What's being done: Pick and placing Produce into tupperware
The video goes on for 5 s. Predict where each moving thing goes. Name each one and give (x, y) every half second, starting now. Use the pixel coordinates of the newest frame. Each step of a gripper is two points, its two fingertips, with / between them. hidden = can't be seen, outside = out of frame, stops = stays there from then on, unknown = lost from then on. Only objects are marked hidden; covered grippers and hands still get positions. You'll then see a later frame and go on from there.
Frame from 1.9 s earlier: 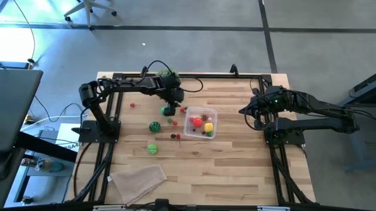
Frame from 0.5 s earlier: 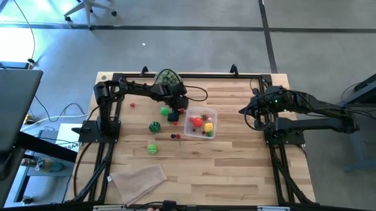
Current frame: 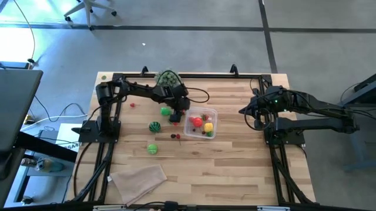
small red strawberry: (183, 112) (183, 113) (183, 113) (183, 111) (184, 107) (189, 114) (193, 122) (194, 125) stops
robot's left gripper: (185, 109)/(184, 115) (185, 108)/(184, 115) (185, 109)/(184, 114) (183, 108)/(182, 113) (182, 102)/(181, 107) (194, 116)/(192, 122) (196, 122)/(195, 127) (197, 126)/(196, 130) (195, 126)/(193, 131) stops

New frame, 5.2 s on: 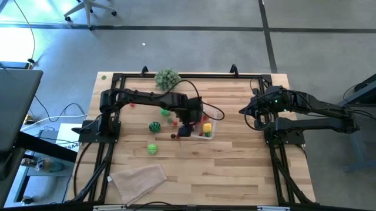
robot's left gripper: (193, 123)/(192, 130) (176, 116)/(176, 123) (165, 107)/(167, 112) (166, 106)/(167, 112) (167, 108)/(168, 113) (167, 108)/(168, 113) stops

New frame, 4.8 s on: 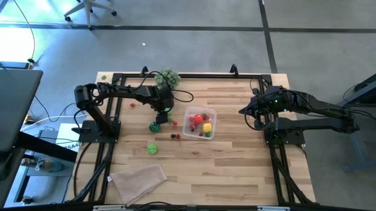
green toy bell pepper: (166, 111) (172, 110) (178, 108) (190, 117) (196, 124) (196, 126) (197, 127) stops
robot's left gripper: (165, 109)/(166, 115) (165, 108)/(167, 115) (175, 104)/(176, 112) (191, 113)/(191, 122) (196, 122)/(195, 130) (194, 123)/(193, 131) (194, 123)/(193, 131) (194, 121)/(193, 132) (192, 117)/(191, 128) (176, 113)/(178, 124) (172, 116)/(172, 125)

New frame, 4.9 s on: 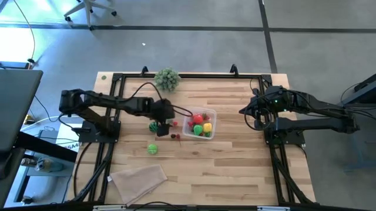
strawberry with green leaves: (173, 123) (173, 123) (173, 123) (173, 123) (173, 123) (173, 123) (173, 123) (174, 122) (174, 122) (175, 120) (179, 117)
robot's left gripper: (172, 116)/(172, 126) (174, 117)/(174, 126) (175, 118)/(175, 127) (177, 119)/(177, 128) (175, 120)/(175, 129) (175, 120)/(175, 128) (175, 119)/(175, 128) (176, 120)/(176, 126) (176, 121)/(176, 125) (176, 120)/(176, 124) (180, 112)/(180, 116)

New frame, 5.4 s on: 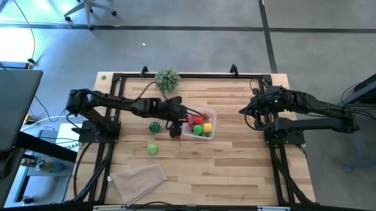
robot's left gripper: (188, 117)/(188, 121) (193, 122)/(192, 126) (193, 124)/(192, 128) (192, 123)/(192, 128) (192, 121)/(191, 127) (180, 119)/(181, 126) (173, 127)/(174, 133) (173, 131)/(174, 137) (174, 134)/(174, 139) stops

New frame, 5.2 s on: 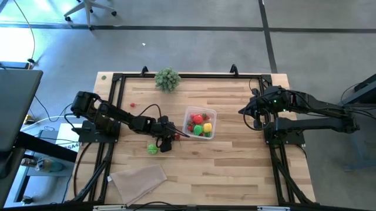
dark purple berry: (173, 136) (173, 136) (173, 136) (179, 130) (184, 124) hidden hidden hidden hidden hidden (191, 124)
robot's left gripper: (174, 134)/(175, 140) (174, 135)/(175, 138) (174, 135)/(175, 138) (174, 128)/(174, 132) (184, 119)/(184, 123) (192, 122)/(192, 126) (191, 125)/(191, 128) (191, 125)/(191, 129) (191, 123)/(191, 129) (187, 120)/(188, 126) (178, 126)/(179, 132)

